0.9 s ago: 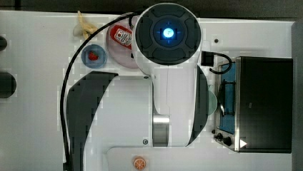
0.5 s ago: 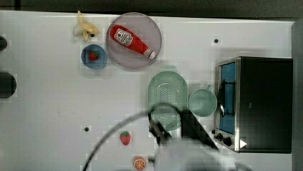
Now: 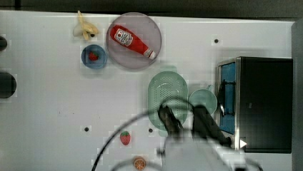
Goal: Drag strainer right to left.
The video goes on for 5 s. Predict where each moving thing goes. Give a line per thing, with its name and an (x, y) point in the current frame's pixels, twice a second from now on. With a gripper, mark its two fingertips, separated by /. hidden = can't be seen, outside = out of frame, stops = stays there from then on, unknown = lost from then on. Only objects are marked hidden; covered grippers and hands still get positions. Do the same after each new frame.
green oval strainer: (168, 101) (168, 101) (168, 101) (168, 101) (160, 98) (149, 98) (134, 99) (118, 100) (103, 100) (91, 100) (82, 99)
gripper: (187, 145)/(168, 116) (169, 117)/(160, 95) (162, 112)/(158, 92) (158, 112)/(156, 93) (146, 110)/(145, 92) (136, 111)/(134, 92) (120, 111)/(120, 92) (103, 115)/(102, 96) (89, 113)/(90, 94) (76, 110)/(78, 91) (63, 106)/(65, 88)

